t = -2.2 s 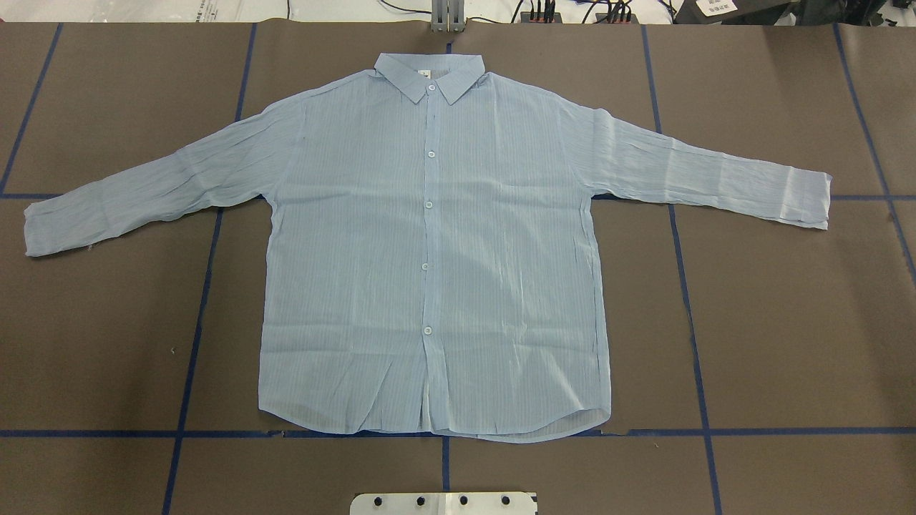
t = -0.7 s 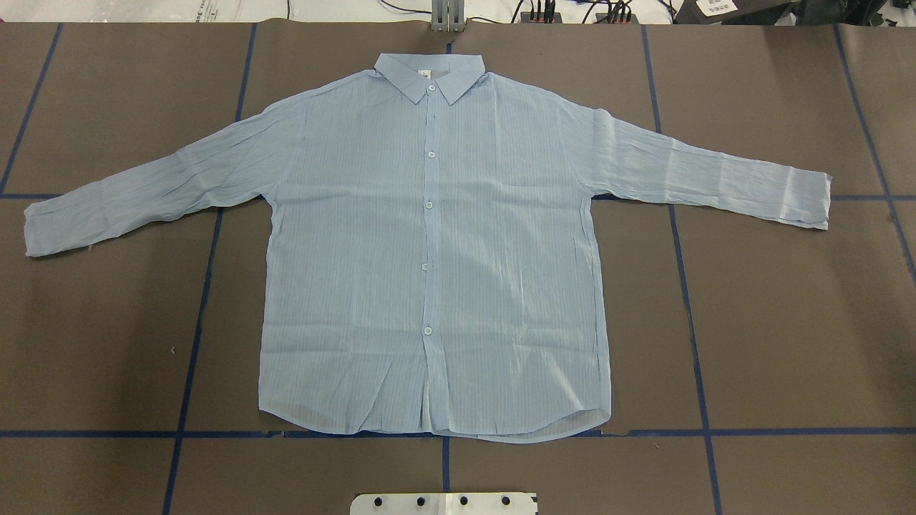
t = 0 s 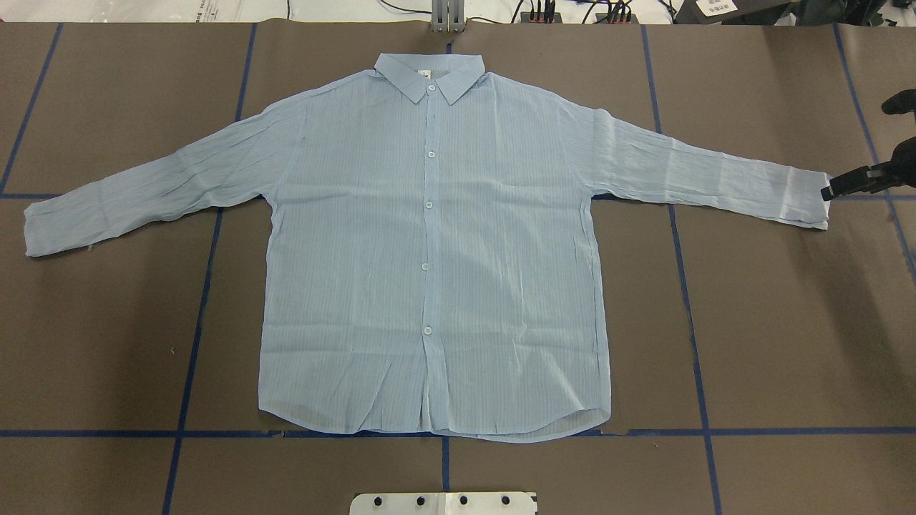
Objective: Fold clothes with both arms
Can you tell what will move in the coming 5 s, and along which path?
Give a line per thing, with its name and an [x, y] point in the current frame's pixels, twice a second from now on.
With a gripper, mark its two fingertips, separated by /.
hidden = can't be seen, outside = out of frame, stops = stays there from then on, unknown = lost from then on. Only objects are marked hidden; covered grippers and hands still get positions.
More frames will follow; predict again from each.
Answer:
light blue shirt: [426, 242] [426, 242] [426, 242] [426, 242] [425, 242] [421, 242] [410, 243] [399, 246] stops
robot's right gripper: [826, 195]/[870, 188] [813, 215]/[856, 208] [807, 214]/[840, 208] [809, 214]/[829, 211] [812, 207]/[813, 207] [772, 170]/[773, 170] [665, 105]/[666, 105] [523, 58]/[524, 58] [422, 91]/[423, 91] [373, 151]/[376, 151] [313, 187]/[353, 178]

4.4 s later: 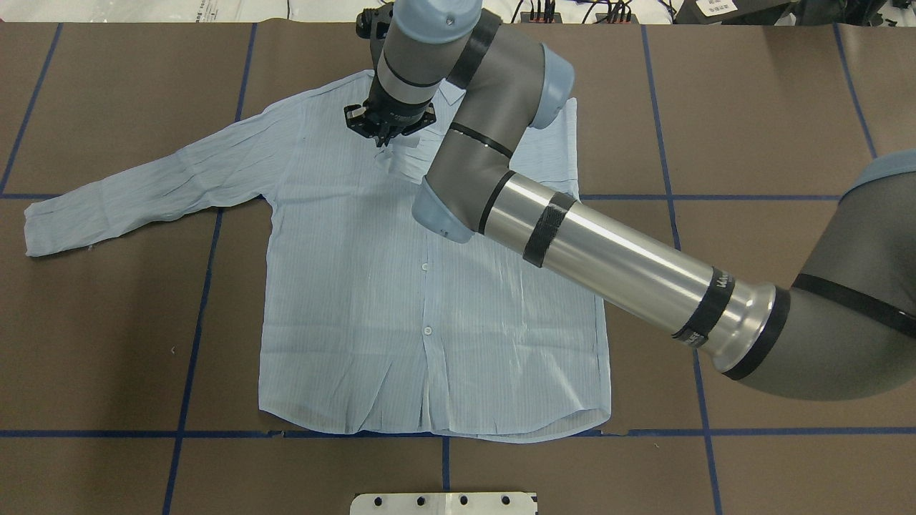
robot's left gripper: outside outside outside outside outside/[34, 210] [5, 224]/[48, 221] [5, 224]/[42, 222] [8, 224]/[42, 221] [19, 225]/[45, 224] [35, 222]/[41, 222] [55, 205]/[55, 205]
robot's right gripper: [379, 142]/[381, 142] [316, 186]/[352, 177] [318, 188]/[372, 177] [394, 158]/[449, 149] [502, 138]/[557, 126] [533, 139]/[587, 127] [537, 140]/[591, 129] [540, 142]/[594, 130] [542, 143]/[596, 131] [544, 144]/[598, 132] [550, 147]/[603, 135]

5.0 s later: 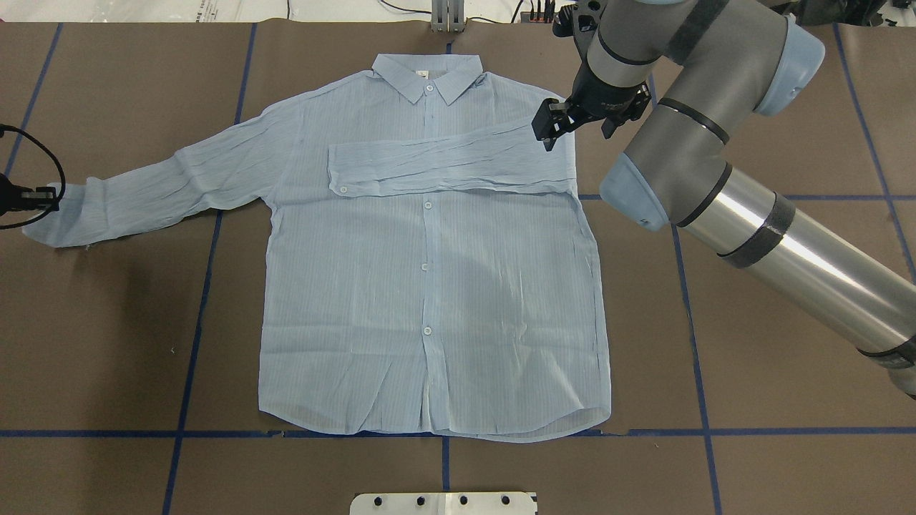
light blue shirt: [398, 248] [408, 248] [417, 249] [424, 251] [430, 253] stops
robot's left gripper: [54, 206]/[54, 206] [100, 153]/[101, 153] [182, 106]/[182, 106] [300, 61]/[300, 60] [350, 35]/[351, 34] [395, 66]/[396, 65] [451, 119]/[452, 119] [486, 153]/[488, 153] [483, 165]/[526, 147] [435, 180]/[485, 160] [349, 211]/[404, 197]
robot's right gripper: [549, 147]/[602, 135] [579, 156]/[632, 145] [632, 151]/[684, 137] [673, 153]/[724, 137] [680, 157]/[731, 140] [681, 158]/[732, 141] [686, 161]/[736, 145] [698, 165]/[748, 150] [697, 163]/[747, 148] [664, 188]/[713, 180] [618, 261]/[668, 257]

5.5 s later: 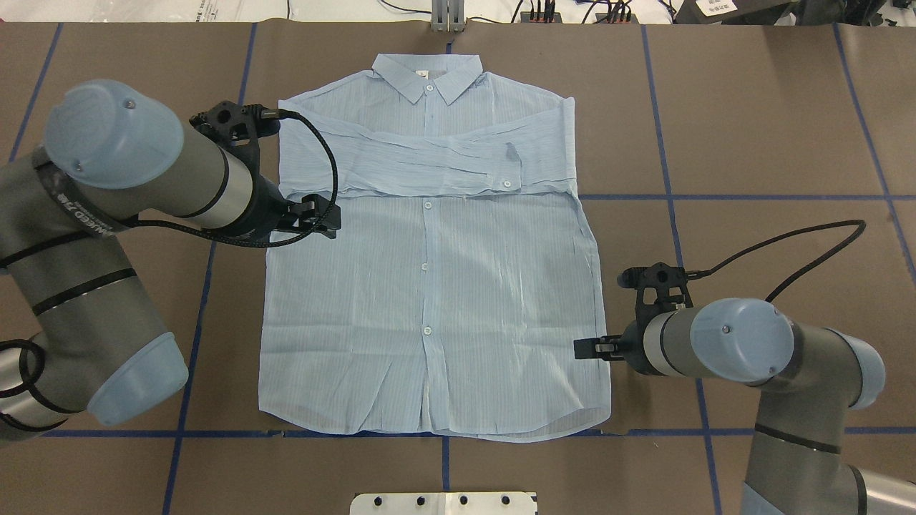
robot's left gripper: [273, 237]/[333, 230] [265, 241]/[326, 235] [268, 239]/[330, 233] [269, 238]/[330, 232] [268, 237]/[329, 231] [269, 237]/[329, 231] [268, 237]/[326, 231] [236, 266]/[291, 257] [221, 356]/[271, 344] [242, 384]/[287, 373] [248, 387]/[288, 377]
robot's right gripper: [584, 347]/[636, 346] [591, 385]/[645, 381] [583, 403]/[637, 398] [582, 411]/[626, 407] [593, 414]/[621, 411] [601, 415]/[611, 414] [602, 410]/[602, 410] [595, 401]/[596, 401] [594, 394]/[594, 394] [595, 388]/[595, 388] [596, 386]/[596, 386]

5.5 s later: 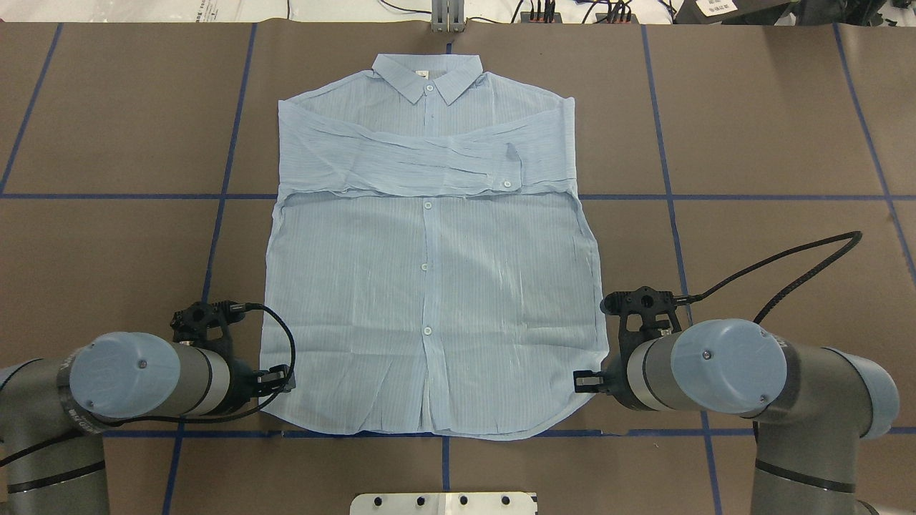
light blue shirt: [431, 253] [431, 253] [431, 252] [431, 252] [431, 252] [429, 250] [428, 250] [428, 245] [428, 236] [428, 226] [428, 218]
robot's left gripper: [251, 393]/[288, 384] [252, 400]/[287, 393] [255, 404]/[287, 397] [263, 406]/[286, 402] [279, 404]/[280, 404] [272, 406]/[272, 406] [264, 398]/[264, 398] [258, 381]/[258, 381] [253, 364]/[254, 364] [253, 360]/[254, 360] [248, 347]/[248, 347]
robot's right gripper: [597, 384]/[597, 384] [597, 381]/[598, 381] [598, 378]/[599, 378] [599, 376]/[600, 376] [600, 373]/[600, 373] [602, 362]/[603, 362] [606, 357]/[606, 357] [610, 345]/[610, 345] [619, 327]/[619, 327] [631, 315]/[631, 315] [636, 304]/[636, 304]

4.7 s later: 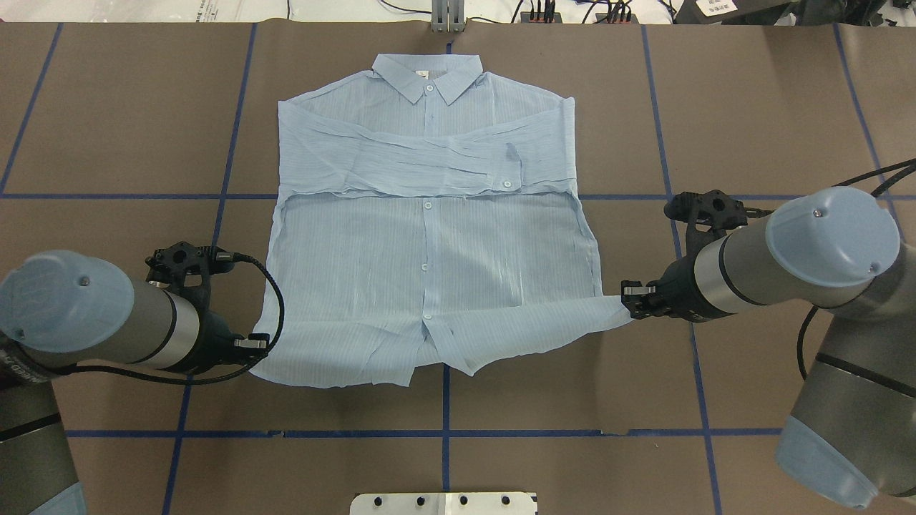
light blue shirt: [428, 222] [428, 213] [430, 194] [431, 177] [431, 164] stops
robot's left gripper: [252, 357]/[253, 357] [248, 337]/[248, 337] [256, 274]/[257, 274] [260, 195]/[261, 195] [269, 129]/[269, 129] [276, 109]/[276, 109] [284, 105]/[284, 105] [288, 103]/[288, 103] [276, 104]/[302, 96] [262, 99]/[311, 83] [259, 99]/[309, 81]
robot's right gripper: [633, 311]/[634, 311] [638, 297]/[638, 297] [619, 253]/[619, 253] [614, 178]/[615, 178] [604, 124]/[605, 125] [586, 104]/[587, 104] [576, 99]/[576, 99] [567, 96]/[567, 96] [554, 97]/[584, 104] [559, 169]/[606, 177] [565, 215]/[611, 220]

